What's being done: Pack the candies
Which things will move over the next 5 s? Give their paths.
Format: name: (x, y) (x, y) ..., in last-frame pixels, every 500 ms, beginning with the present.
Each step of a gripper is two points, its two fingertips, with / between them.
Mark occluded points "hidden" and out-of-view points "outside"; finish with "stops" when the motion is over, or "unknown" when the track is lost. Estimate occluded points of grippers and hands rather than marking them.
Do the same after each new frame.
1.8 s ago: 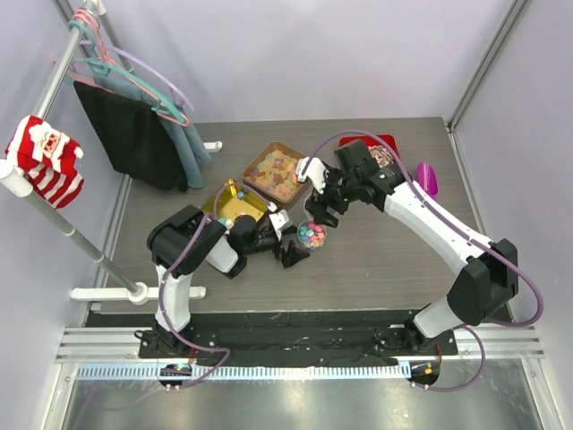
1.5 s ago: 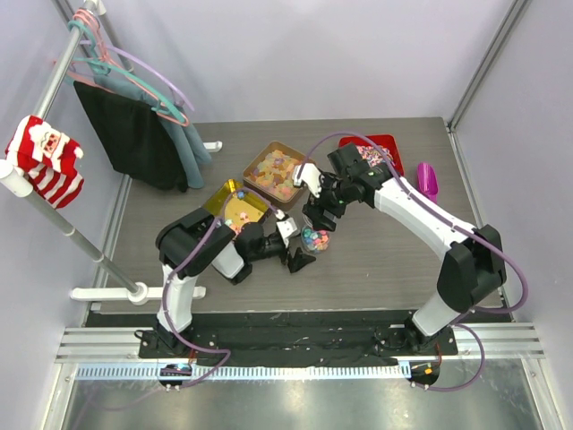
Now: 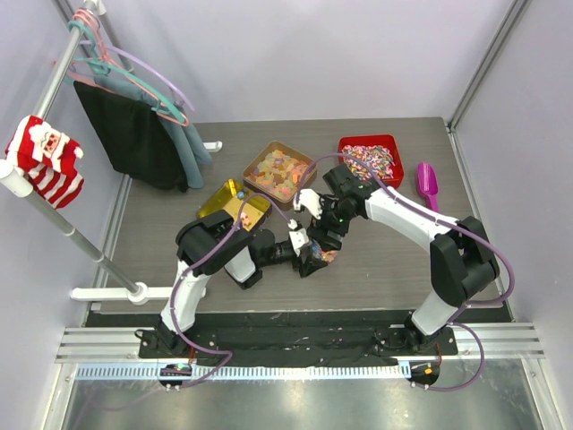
robot's right gripper: (324, 248)/(328, 225) (328, 255)/(330, 233) (329, 255)/(332, 233) (324, 254)/(328, 233) (322, 256)/(327, 234) (320, 257)/(325, 233) (324, 253)/(329, 229) (323, 255)/(328, 232) (322, 254)/(327, 231) (323, 237)/(331, 217) (324, 231)/(331, 216)

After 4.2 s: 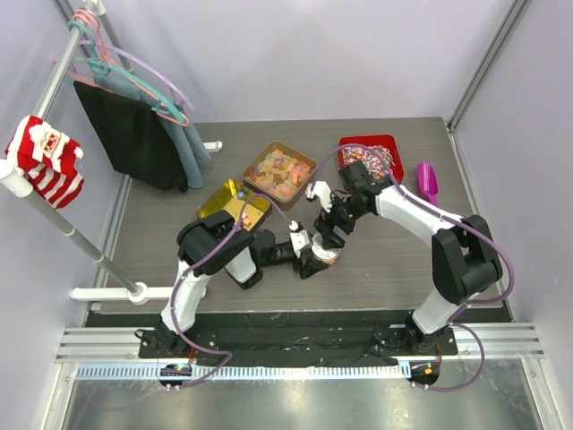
robot's right gripper: (324, 247)/(331, 225) (323, 232)/(331, 214) (326, 237)/(332, 222) (327, 238)/(329, 230) (326, 234)/(327, 230) (329, 232)/(329, 231) (332, 234)/(332, 234) (340, 245)/(341, 242) (322, 230)/(325, 223) (318, 236)/(320, 228) (320, 237)/(321, 233)

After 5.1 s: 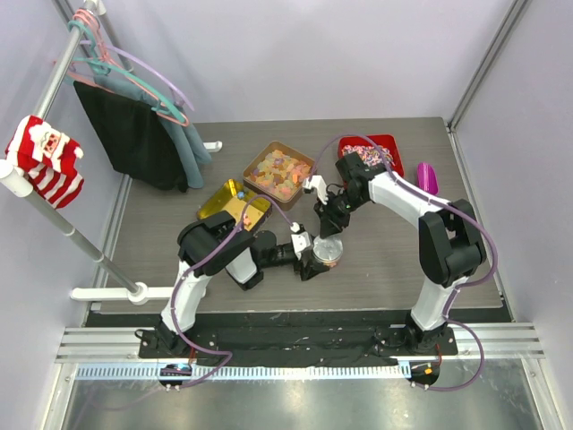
robot's right gripper: (321, 237)/(322, 233) (330, 237)/(331, 235) (341, 245)/(342, 241) (343, 241)/(343, 215) (340, 254)/(330, 226) (334, 257)/(324, 229) (321, 248)/(319, 227) (319, 249)/(317, 232) (322, 249)/(321, 236) (322, 251)/(321, 237) (332, 248)/(333, 238)

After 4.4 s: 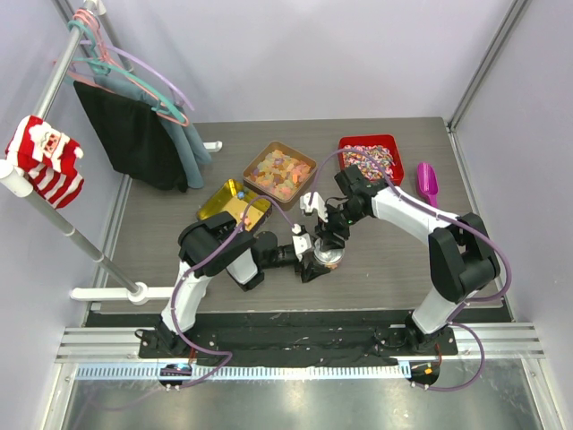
robot's right gripper: (322, 251)/(321, 237) (331, 247)/(331, 237) (334, 246)/(335, 241) (339, 247)/(339, 243) (345, 252)/(345, 248) (351, 250)/(350, 225) (342, 256)/(331, 229) (340, 259)/(328, 232) (336, 264)/(324, 238) (329, 262)/(328, 237) (322, 258)/(331, 235)

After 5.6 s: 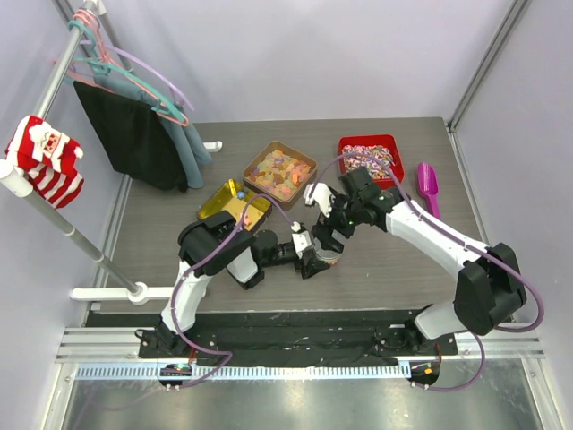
robot's left gripper: (322, 241)/(329, 265) (323, 241)/(329, 265) (323, 241)/(329, 265) (323, 241)/(330, 265) (324, 244)/(331, 267) (326, 246)/(331, 270) (325, 245)/(331, 271) (313, 246)/(319, 275) (304, 247)/(304, 281) (277, 167)/(283, 204) (234, 162)/(246, 209)
robot's right gripper: (323, 246)/(332, 219) (319, 236)/(323, 223) (326, 238)/(328, 229) (329, 236)/(330, 233) (332, 238)/(332, 236) (337, 243)/(338, 241) (342, 250)/(344, 243) (352, 253)/(359, 228) (360, 228)/(379, 203) (376, 193)/(408, 169) (386, 198)/(418, 160)

